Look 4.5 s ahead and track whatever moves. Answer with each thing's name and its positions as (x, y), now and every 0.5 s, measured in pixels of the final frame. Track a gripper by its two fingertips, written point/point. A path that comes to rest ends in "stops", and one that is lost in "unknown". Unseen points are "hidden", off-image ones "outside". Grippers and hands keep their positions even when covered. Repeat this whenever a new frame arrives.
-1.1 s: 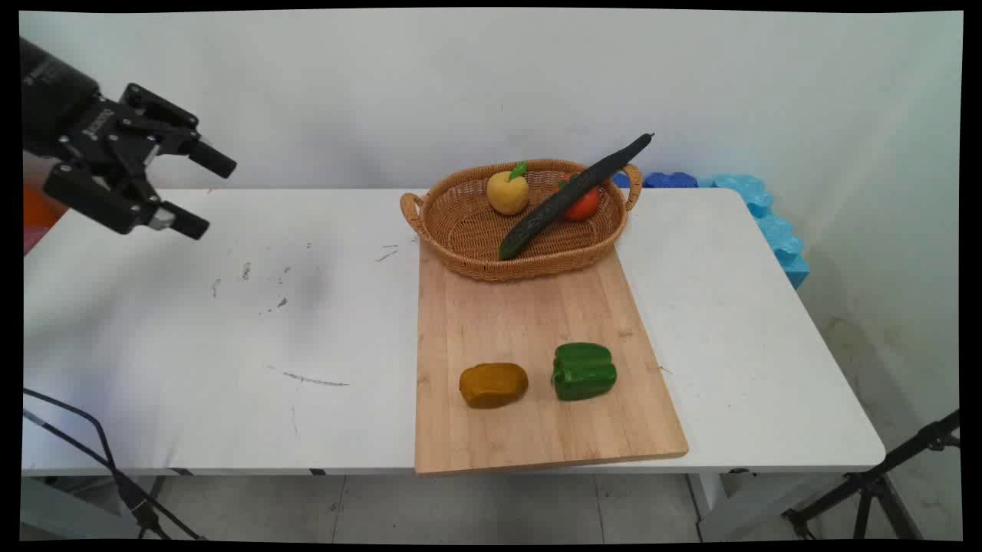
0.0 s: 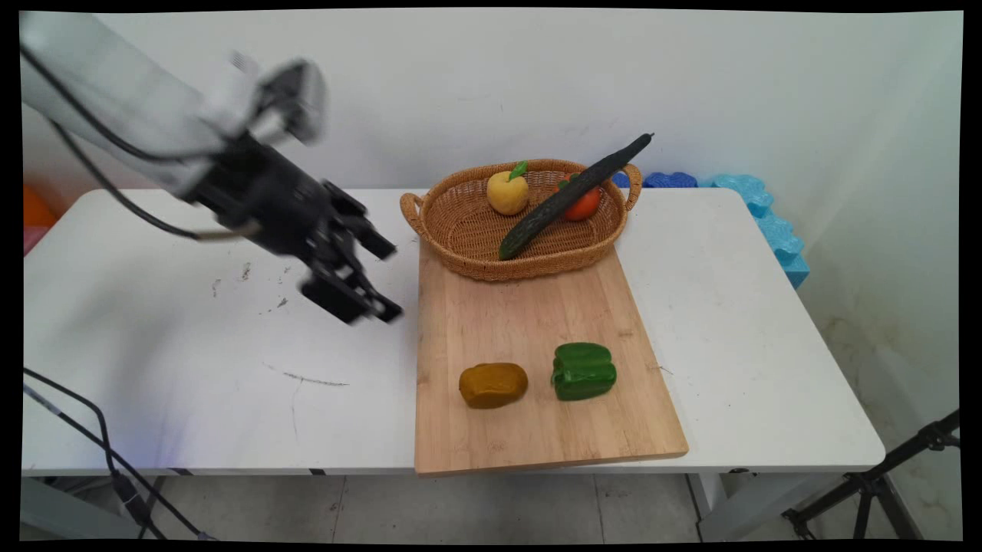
brown potato: (494, 385) (494, 385) (494, 385) (494, 385) (495, 378) (490, 340) (503, 264) (522, 205) (547, 189) (561, 202)
black robot gripper: (397, 314)/(391, 253) (445, 356)/(436, 300) (488, 394)/(476, 342) (504, 406)/(492, 356) (504, 392)/(496, 364) (500, 356)/(492, 327) (518, 276)/(508, 250) (544, 211)/(531, 190) (570, 192)/(556, 173) (583, 204)/(571, 186)

